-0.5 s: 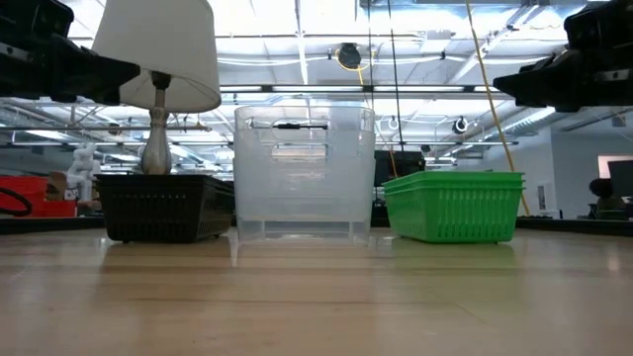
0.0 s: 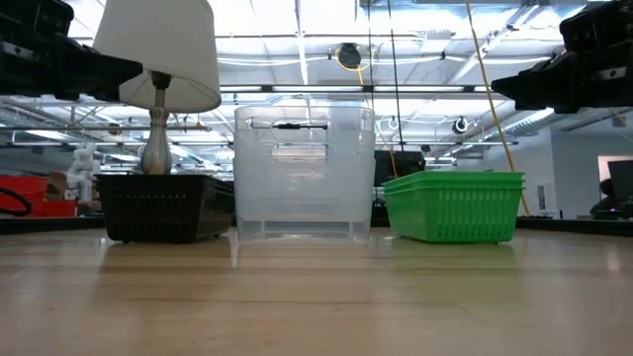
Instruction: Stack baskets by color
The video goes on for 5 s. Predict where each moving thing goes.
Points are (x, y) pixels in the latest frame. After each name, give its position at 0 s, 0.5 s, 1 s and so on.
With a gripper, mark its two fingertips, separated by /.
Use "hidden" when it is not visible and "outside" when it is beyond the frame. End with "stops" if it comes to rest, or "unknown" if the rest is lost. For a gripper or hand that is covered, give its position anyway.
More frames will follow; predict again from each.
robot's right gripper: (496, 89)/(496, 89) (499, 94)/(499, 94) (500, 93)/(500, 93) (512, 85)/(512, 85) (527, 77)/(527, 77) (520, 81)/(520, 81) (517, 59)/(517, 59) stops

